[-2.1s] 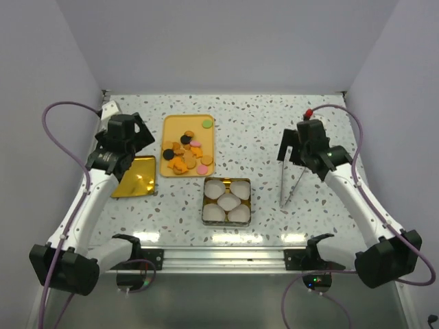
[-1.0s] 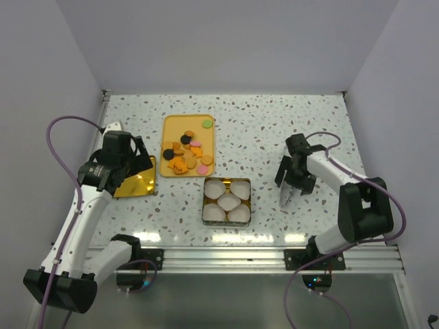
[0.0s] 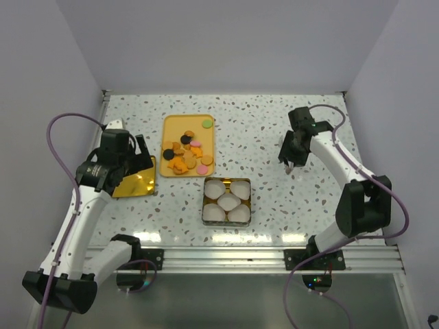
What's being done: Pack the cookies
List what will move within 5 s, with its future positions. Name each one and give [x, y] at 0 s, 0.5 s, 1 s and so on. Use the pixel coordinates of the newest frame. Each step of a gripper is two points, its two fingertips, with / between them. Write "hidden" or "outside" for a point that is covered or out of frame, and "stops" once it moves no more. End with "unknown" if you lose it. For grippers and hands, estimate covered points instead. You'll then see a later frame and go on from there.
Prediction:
metal tongs: [287, 154] [264, 139] [220, 130] [207, 132] [202, 133] [203, 134] [206, 130] [235, 145] [241, 174] [233, 187] [230, 182]
orange swirl cookie: [189, 134] [189, 134] [189, 134] [189, 134] [189, 134] [190, 134] [194, 125] [218, 136] [221, 167] [215, 185] [215, 190]
robot's left gripper: [122, 168]/[148, 160] [128, 169]/[153, 160] [127, 161]/[152, 152] [130, 163]/[155, 154] [130, 162]/[155, 153] [130, 163]/[155, 154] [130, 159]/[155, 150] [124, 143]/[150, 134] [145, 141]/[168, 136] [148, 143]/[171, 139] [145, 144]/[169, 140]
robot's right gripper: [282, 162]/[292, 166] [261, 146]/[273, 148] [220, 136]/[231, 135] [207, 139]/[217, 138] [202, 140]/[212, 139] [203, 143]/[211, 142] [208, 137]/[215, 136] [239, 152]/[246, 150] [246, 187]/[253, 184] [239, 194]/[245, 191] [235, 190]/[245, 185]

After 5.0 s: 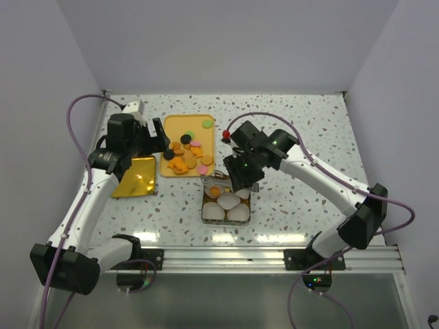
metal tongs: [230, 182] [224, 167] [198, 144] [197, 144] [197, 143] [203, 139] [223, 122] [251, 155] [257, 177] [258, 187] [254, 179]
black sandwich cookie: [185, 139] [185, 139] [185, 139] [185, 139] [187, 138] [194, 131] [212, 111] [238, 145] [241, 168] [242, 183] [242, 191]
robot's left gripper: [145, 144]/[169, 140] [142, 145]/[166, 141] [139, 146]/[164, 142] [137, 151]/[162, 146] [136, 151]/[161, 146] [135, 151]/[160, 146] [130, 150]/[155, 143] [142, 153]/[165, 145] [147, 150]/[170, 143] [145, 152]/[168, 146] [143, 153]/[166, 146]
robot's right gripper: [235, 190]/[245, 185] [229, 175]/[239, 170] [203, 151]/[215, 146] [199, 150]/[212, 145] [200, 151]/[208, 148] [202, 149]/[209, 146] [223, 130]/[232, 128] [253, 161]/[261, 159] [263, 192]/[271, 190] [261, 196]/[272, 194] [259, 189]/[270, 186]

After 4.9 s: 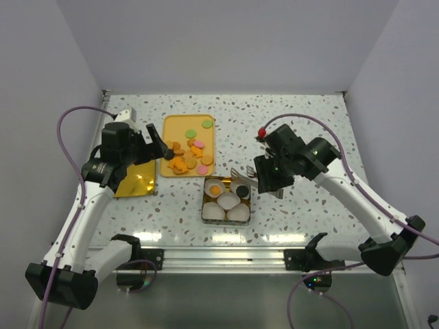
metal tongs: [257, 182] [233, 154] [210, 141] [208, 146] [207, 146] [206, 138] [226, 143] [241, 166] [252, 194] [252, 199] [246, 192]
pink round cookie: [199, 144] [199, 144] [199, 144] [199, 144] [198, 143] [197, 135] [213, 136] [224, 159] [232, 187] [233, 194] [230, 203]
robot's left gripper: [143, 153]/[166, 146] [140, 156]/[164, 149] [137, 157]/[161, 150] [134, 158]/[159, 152] [133, 157]/[157, 151] [130, 156]/[155, 149] [127, 153]/[153, 146] [133, 149]/[158, 143] [137, 151]/[161, 144] stops
robot's right gripper: [260, 191]/[271, 187] [235, 163]/[246, 159] [212, 149]/[223, 146] [210, 154]/[221, 151] [208, 153]/[217, 151] [206, 142]/[214, 141] [227, 150]/[236, 148] [254, 187]/[263, 183] [259, 204]/[266, 200] [257, 207]/[265, 204] [253, 203]/[263, 199]

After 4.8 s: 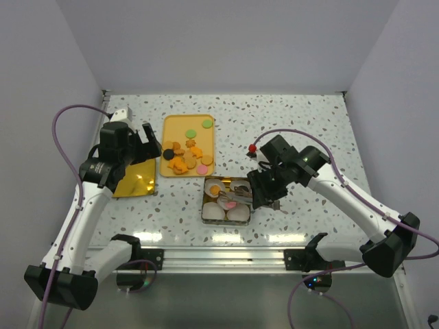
metal tongs: [250, 199] [240, 180] [219, 157] [196, 161] [196, 164] [195, 168] [195, 168] [194, 160] [217, 174] [238, 193] [236, 199]
orange fish-shaped cookie: [180, 165] [180, 165] [180, 165] [180, 165] [180, 165] [180, 165] [182, 165] [183, 158] [201, 174] [219, 195] [218, 203]
robot's left gripper: [136, 152]/[160, 146] [135, 152]/[160, 146] [135, 152]/[159, 145] [130, 154]/[156, 147] [126, 155]/[152, 149] [124, 155]/[151, 150] [123, 156]/[150, 150] [122, 157]/[149, 152] [125, 157]/[151, 151] [130, 155]/[156, 149] [130, 155]/[155, 149]
robot's right gripper: [254, 207]/[264, 202] [245, 188]/[255, 184] [223, 165]/[233, 161] [200, 169]/[210, 164] [200, 172]/[209, 167] [199, 176]/[207, 171] [199, 178]/[206, 174] [195, 167]/[201, 163] [224, 170]/[231, 166] [245, 202]/[251, 198] [241, 204]/[247, 200]

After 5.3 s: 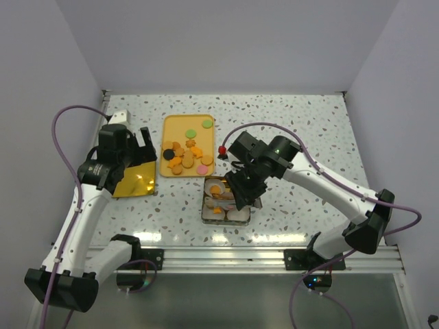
metal tongs: [233, 202] [231, 203] [225, 194] [208, 173] [201, 164] [199, 163] [198, 164] [204, 166] [210, 169] [209, 169] [207, 167]
round tan biscuit: [187, 162] [187, 162] [187, 162] [187, 162] [187, 162] [187, 162] [188, 162] [192, 162] [196, 164] stops
robot's left gripper: [128, 155]/[154, 150] [128, 155]/[154, 150] [125, 155]/[151, 150] [120, 158]/[147, 152] [116, 166]/[143, 160] [116, 168]/[144, 162] [118, 168]/[145, 162] [119, 168]/[146, 162] [120, 168]/[147, 161] [119, 173]/[145, 164] [116, 177]/[142, 167]
robot's right gripper: [239, 208]/[245, 203] [236, 211]/[244, 205] [231, 199]/[239, 193] [210, 178]/[220, 172] [203, 168]/[213, 164] [200, 168]/[210, 165] [200, 170]/[208, 168] [207, 173]/[214, 171] [213, 176]/[222, 172] [214, 176]/[223, 173] [209, 173]/[218, 169]

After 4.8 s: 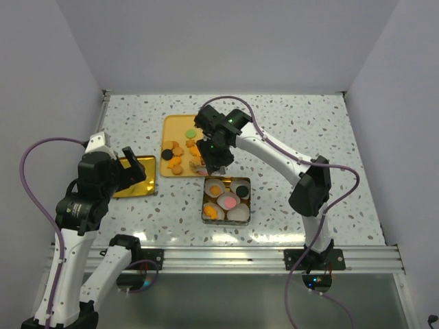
metal tongs: [207, 167] [207, 166] [209, 165] [221, 150] [256, 159] [276, 192] [277, 215] [273, 218] [266, 220] [258, 218] [255, 190]
round tan biscuit: [196, 164] [196, 164] [198, 162] [207, 141] [233, 140] [249, 171] [250, 199] [249, 206] [246, 211] [242, 212] [242, 212]
robot's left gripper: [117, 176]/[143, 166] [116, 177]/[141, 167] [114, 179]/[140, 169] [116, 181]/[143, 174] [114, 193]/[141, 187] [105, 199]/[132, 191] [110, 193]/[137, 183] [127, 186]/[151, 177] [132, 184]/[156, 177] [132, 180]/[157, 173] [132, 179]/[157, 173]
robot's right gripper: [210, 173]/[219, 169] [210, 172]/[216, 170] [211, 171]/[217, 169] [221, 157]/[227, 156] [259, 165]/[265, 166] [281, 201]/[287, 201] [283, 226]/[288, 226] [276, 229]/[282, 228] [269, 228]/[275, 228] [259, 226]/[269, 226] [259, 203]/[271, 201]

